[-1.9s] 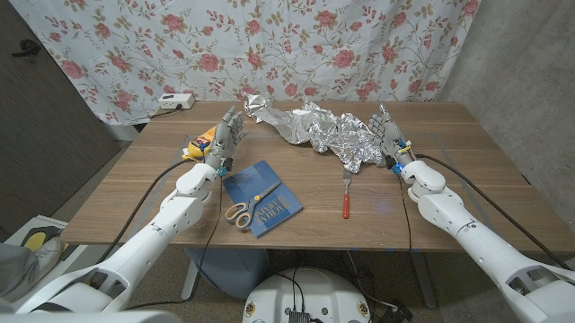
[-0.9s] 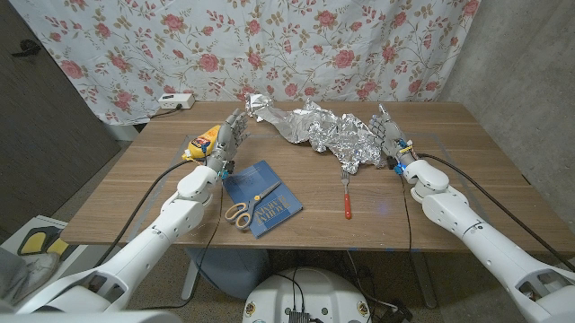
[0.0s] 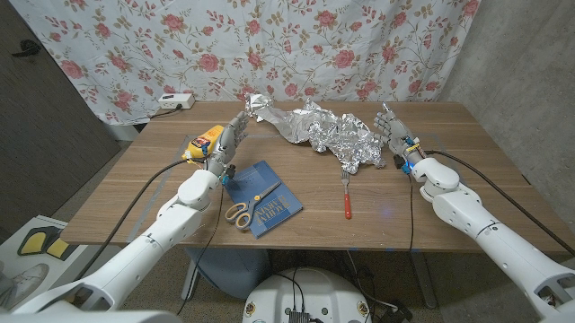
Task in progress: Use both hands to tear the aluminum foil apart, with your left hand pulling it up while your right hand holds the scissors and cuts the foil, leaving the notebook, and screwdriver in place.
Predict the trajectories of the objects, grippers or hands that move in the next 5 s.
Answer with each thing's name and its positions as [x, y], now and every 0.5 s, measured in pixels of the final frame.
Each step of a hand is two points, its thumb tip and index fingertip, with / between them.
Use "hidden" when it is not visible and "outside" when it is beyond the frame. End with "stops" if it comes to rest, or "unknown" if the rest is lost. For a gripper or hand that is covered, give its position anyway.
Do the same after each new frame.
left robot hand: [245, 114]/[247, 109] [249, 115]/[248, 107] [252, 117]/[249, 106] [254, 118]/[250, 108] [257, 120]/[251, 109] [260, 122]/[251, 111] [262, 125]/[250, 112] [264, 128]/[249, 113] [265, 132]/[248, 112] [268, 138]/[246, 108] [267, 142]/[247, 109]
right robot hand: [385, 104]/[377, 114] [382, 102]/[377, 111] [385, 104]/[380, 112] [387, 105]/[382, 113] [389, 105]/[385, 113] [392, 106]/[387, 114] stops

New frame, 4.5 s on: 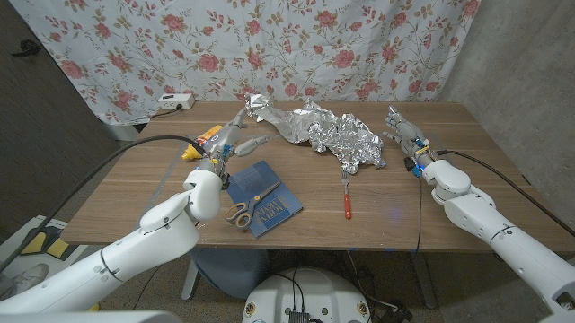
left robot hand: [268, 138]/[246, 108] [267, 142]/[247, 109] [266, 146]/[248, 111] [266, 151]/[250, 114] [267, 156]/[252, 118] [268, 161]/[255, 122] [270, 165]/[259, 127] [271, 169]/[262, 131] [271, 173]/[264, 135] [269, 176]/[263, 138] [268, 179]/[265, 140]

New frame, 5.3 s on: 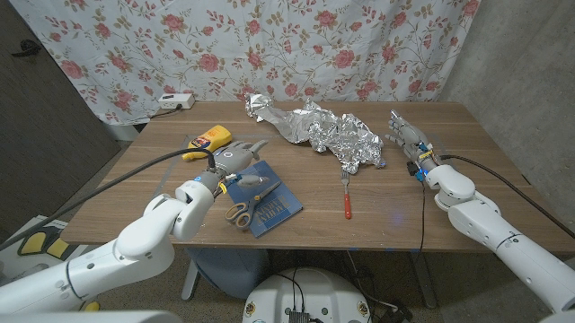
left robot hand: [269, 179]/[268, 141] [268, 182]/[268, 145] [268, 184]/[268, 148] [268, 187]/[267, 152] [267, 190]/[267, 156] [270, 195]/[269, 161] [271, 197]/[269, 163] [269, 198]/[267, 164] [266, 200]/[264, 166] [263, 201]/[261, 167] [262, 203]/[261, 169]

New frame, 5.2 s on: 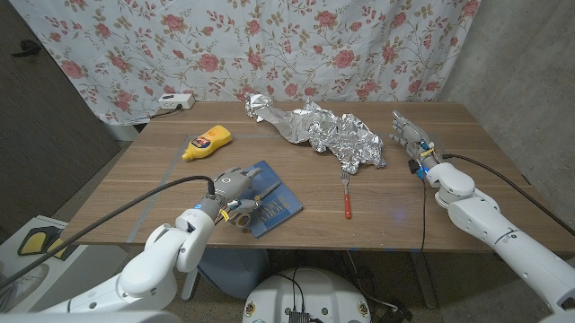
left robot hand: [261, 204]/[261, 170] [261, 204]/[262, 170] [259, 205]/[260, 172] [258, 206]/[260, 174] [259, 206]/[261, 175] [260, 206]/[262, 176] [261, 205]/[263, 176] [261, 204]/[265, 176] [263, 204]/[269, 177] [266, 204]/[272, 177] [268, 205]/[274, 177]

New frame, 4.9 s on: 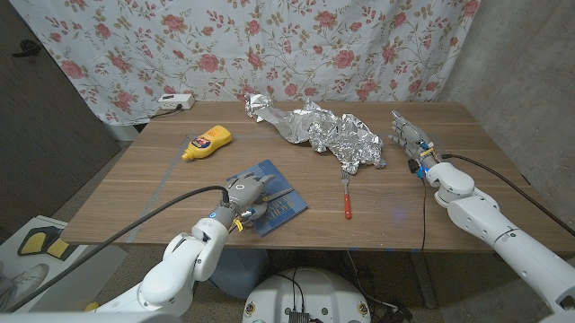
grey and yellow scissors: [257, 204] [258, 204] [259, 204] [259, 202] [260, 200] [259, 194] [258, 184] [258, 173] [263, 164] [271, 154] [277, 145]
left robot hand: [268, 205]/[274, 177] [269, 205]/[276, 177] [269, 204]/[277, 177] [268, 203]/[276, 173] [267, 201]/[274, 169] [265, 195]/[272, 161] [264, 185]/[270, 151] [263, 175]/[267, 140] [269, 165]/[270, 129] [277, 155]/[274, 117] [283, 146]/[278, 107]

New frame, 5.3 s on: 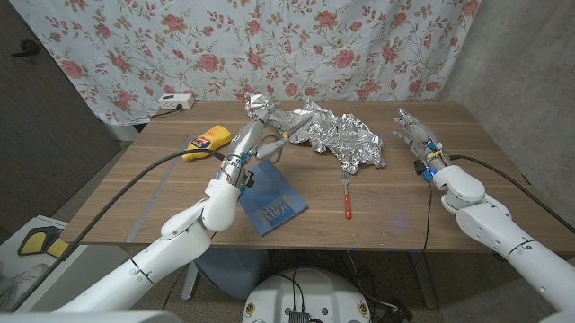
grey and yellow scissors: [279, 141] [282, 136] [285, 133] [289, 129] [293, 126] [296, 123] [299, 122] [301, 120] [303, 119] stops
left robot hand: [285, 142]/[279, 103] [286, 137]/[281, 99] [289, 133]/[282, 97] [291, 130]/[283, 96] [293, 128]/[284, 94] [295, 126]/[285, 92] [296, 124]/[285, 92] [298, 122]/[286, 92] [299, 120]/[287, 91] [300, 116]/[287, 89] [301, 114]/[287, 88]
right robot hand: [400, 109]/[394, 118] [397, 108]/[390, 118] [395, 107]/[388, 117] [391, 107]/[384, 116] [387, 107]/[380, 116] [384, 107]/[376, 116] [382, 105]/[374, 114] [380, 104]/[372, 113] [378, 103]/[370, 112] [373, 106]/[369, 113] [369, 109]/[368, 114]

